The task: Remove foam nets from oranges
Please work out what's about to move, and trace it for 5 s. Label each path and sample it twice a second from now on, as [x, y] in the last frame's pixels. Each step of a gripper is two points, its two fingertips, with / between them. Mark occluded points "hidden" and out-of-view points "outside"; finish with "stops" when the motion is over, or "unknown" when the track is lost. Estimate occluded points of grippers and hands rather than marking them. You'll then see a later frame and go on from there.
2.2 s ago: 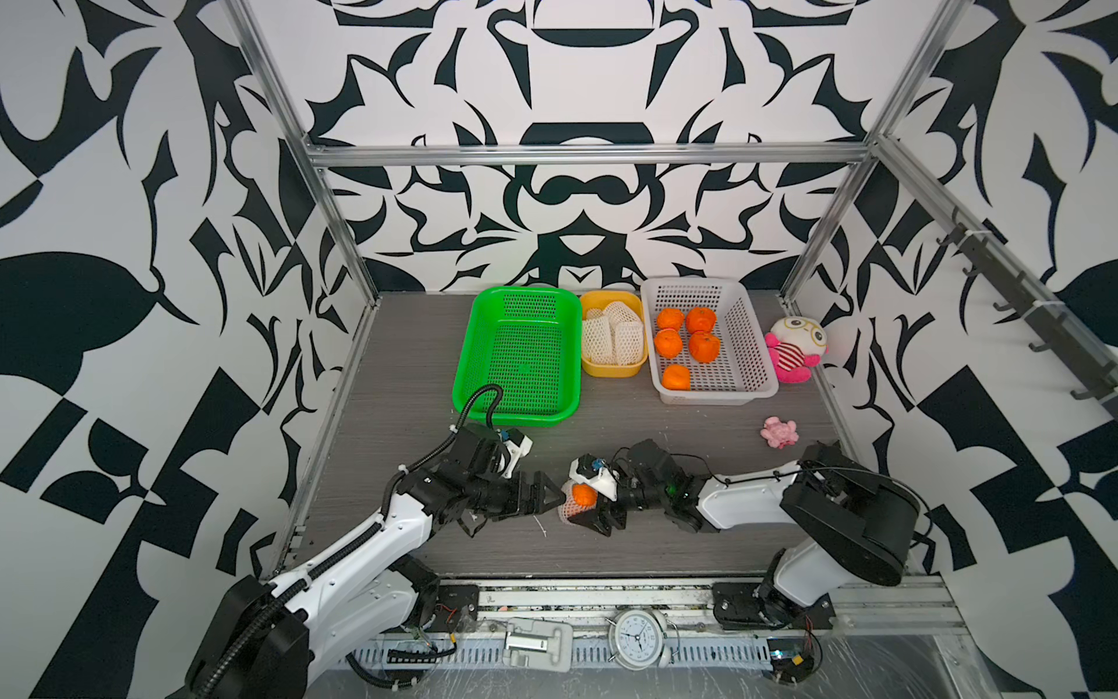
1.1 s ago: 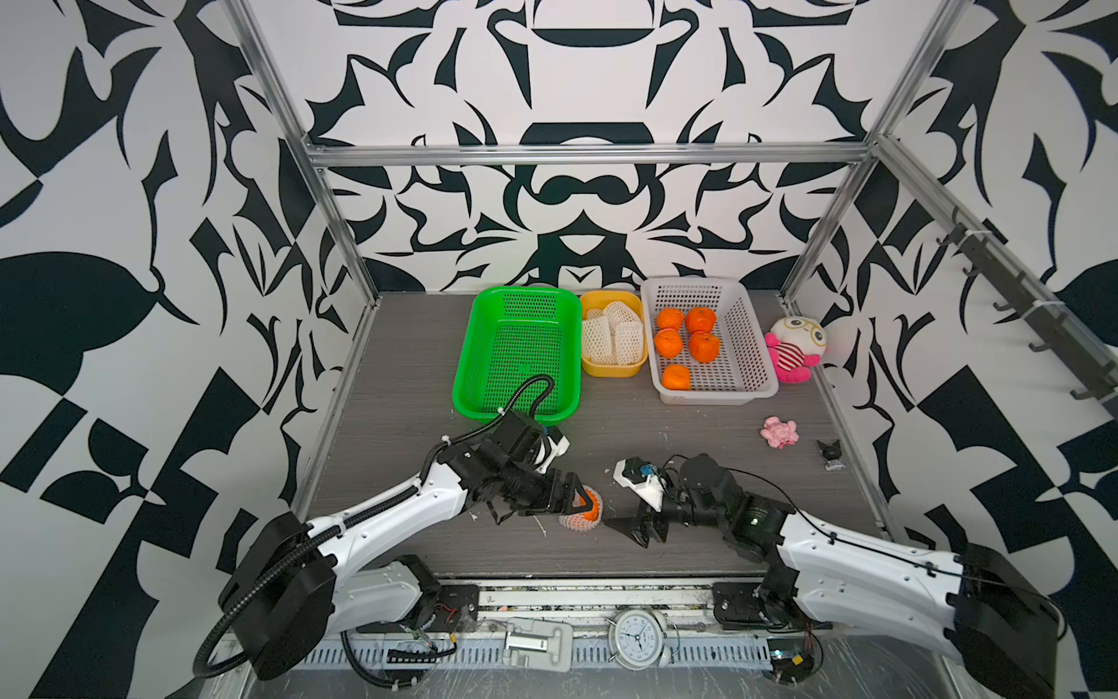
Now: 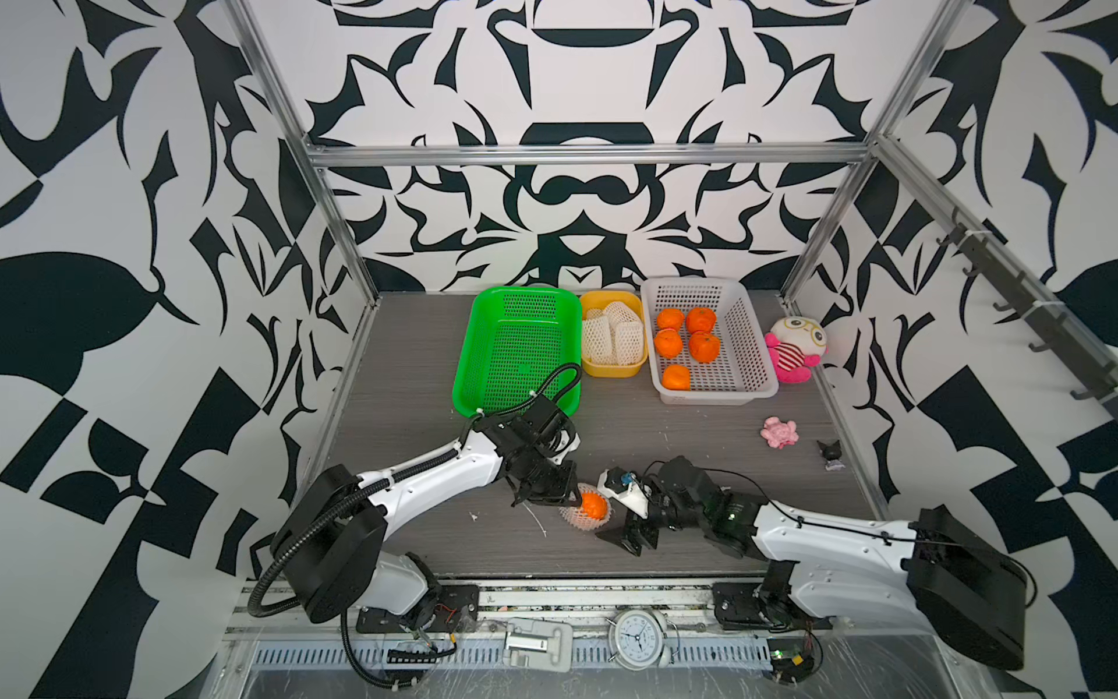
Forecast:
white foam net: [585, 509] [585, 509] [584, 507] [583, 506] [582, 505] [583, 503] [585, 502] [589, 496] [599, 466] [650, 377] [660, 348]
robot's left gripper: [573, 503]/[581, 503] [575, 503]/[581, 503] [577, 503]/[582, 504] [576, 504]/[582, 504] [575, 504]/[581, 504] [575, 499]/[581, 499] [575, 495]/[581, 496] [576, 489]/[582, 489] [570, 468]/[594, 471] [549, 402]/[589, 405] [546, 414]/[585, 417]
robot's right gripper: [598, 534]/[607, 494] [595, 530]/[607, 486] [591, 516]/[598, 490] [592, 507]/[595, 497] [593, 502]/[594, 495] [591, 499]/[593, 493] [592, 495]/[593, 490] [594, 491]/[595, 486] [603, 473]/[603, 471] [658, 370]/[659, 369] [685, 340]/[686, 340]

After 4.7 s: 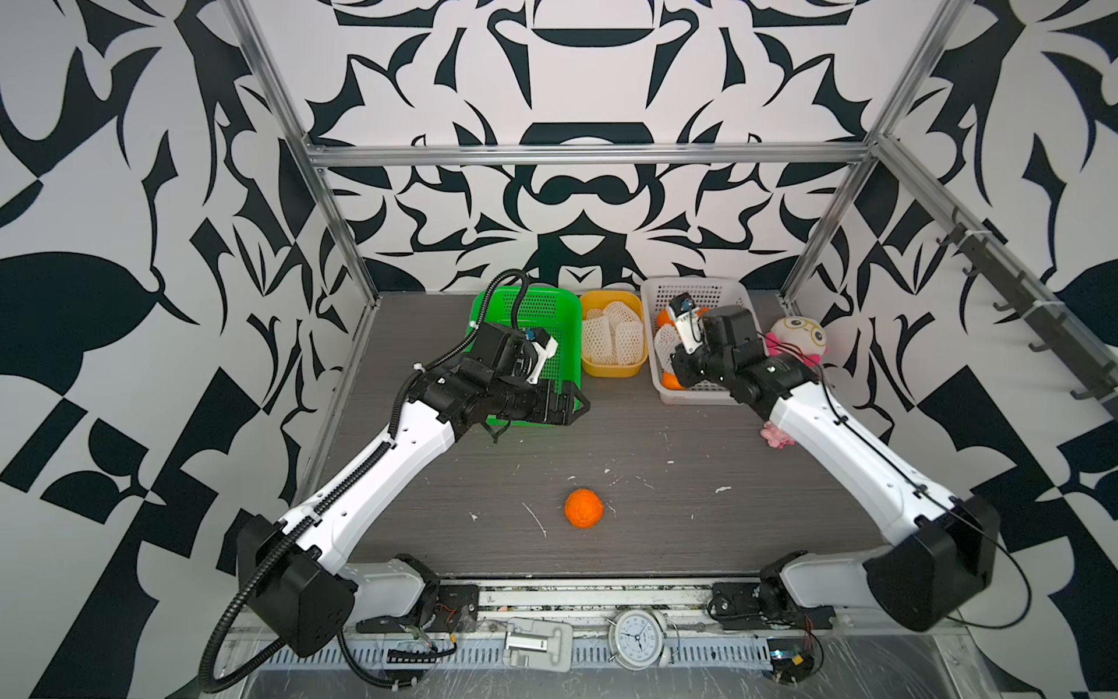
white foam net: [667, 348] [657, 348] [610, 330] [608, 332] [607, 335] [606, 336] [605, 336] [604, 336] stops
robot's left gripper: [548, 404]/[587, 407] [542, 417]/[581, 418] [534, 416]/[573, 414] [533, 417]/[571, 414] [533, 418]/[572, 415] [534, 418]/[572, 414] [534, 417]/[572, 414] [534, 417]/[572, 414] [534, 417]/[572, 414] [533, 422]/[571, 417] [532, 497]/[569, 488]
robot's right gripper: [677, 349]/[678, 349] [664, 344]/[664, 344] [613, 322]/[613, 322] [612, 338]/[618, 336] [608, 339]/[625, 329] [606, 332]/[630, 317] [604, 334]/[630, 317] [602, 317]/[630, 300] [599, 311]/[627, 293] [608, 333]/[634, 313] [625, 516]/[624, 472]

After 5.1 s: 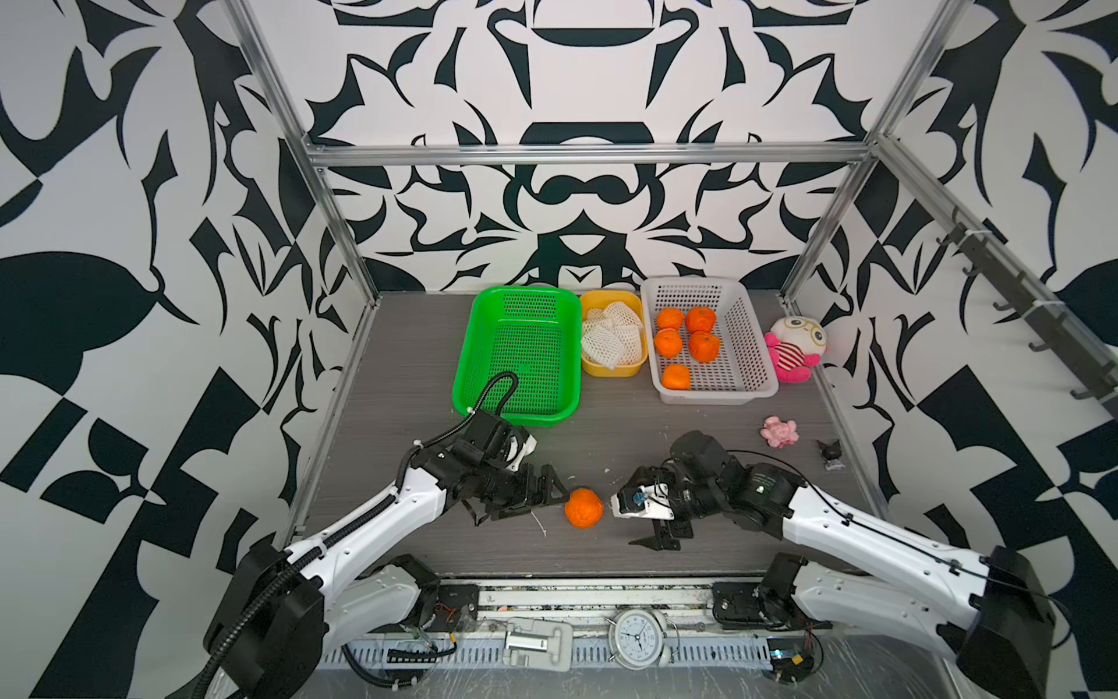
orange: [583, 509] [583, 509] [583, 509] [583, 508] [582, 506] [582, 505] [583, 497] [609, 455] [664, 392] [700, 367] [714, 367]
robot's left gripper: [531, 507]/[568, 497] [538, 519]/[570, 505] [538, 521]/[570, 508] [538, 522]/[569, 508] [538, 521]/[570, 507] [539, 521]/[570, 507] [539, 521]/[570, 507] [538, 520]/[570, 507] [549, 494]/[581, 482] [552, 486]/[585, 473] [548, 481]/[580, 467]
robot's right gripper: [630, 539]/[622, 491] [617, 541]/[601, 492] [608, 535]/[589, 488] [598, 528]/[578, 484] [591, 527]/[572, 487] [588, 522]/[572, 489] [589, 521]/[574, 490] [609, 475]/[597, 444] [676, 404]/[674, 372] [709, 377]/[710, 349] [715, 380]/[716, 358]

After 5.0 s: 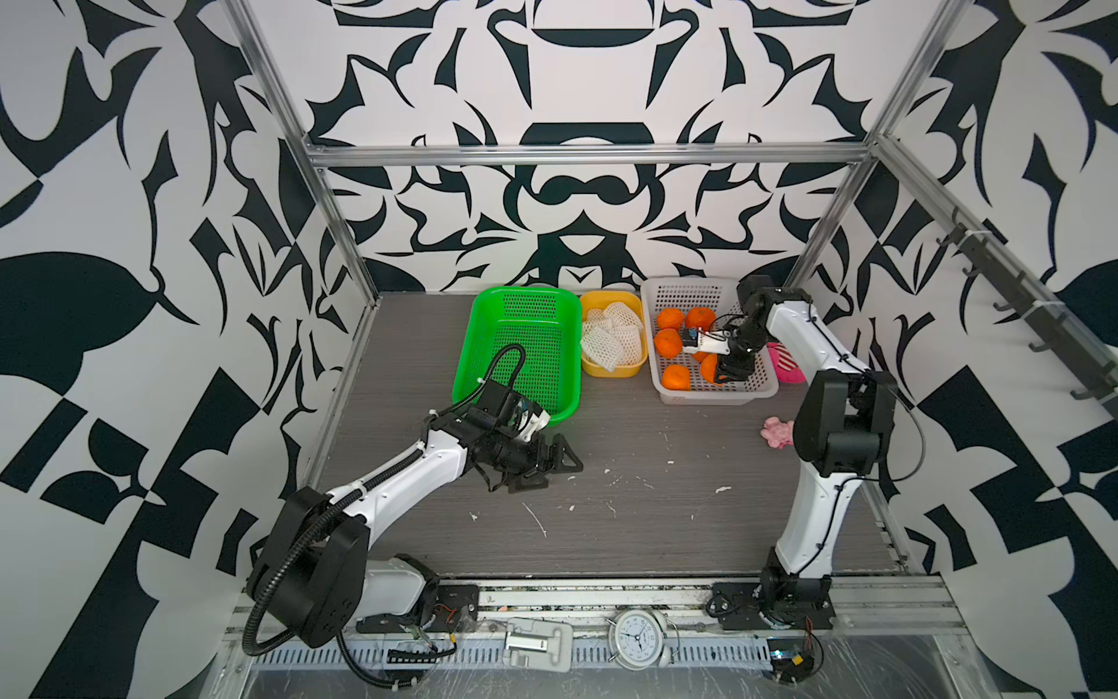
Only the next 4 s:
robot's left gripper: [548, 482]/[581, 468] [543, 479]/[575, 465] [542, 479]/[573, 464] [541, 473]/[573, 458] [512, 453]/[549, 445] [443, 438]/[485, 443] [444, 408]/[483, 412] [438, 401]/[477, 404] [427, 396]/[469, 396]
robot's right gripper: [715, 380]/[716, 357] [712, 382]/[711, 360] [712, 387]/[712, 365] [710, 395]/[711, 363] [715, 371]/[741, 337] [694, 411]/[737, 398] [700, 396]/[740, 391] [699, 403]/[741, 400] [700, 404]/[742, 402]

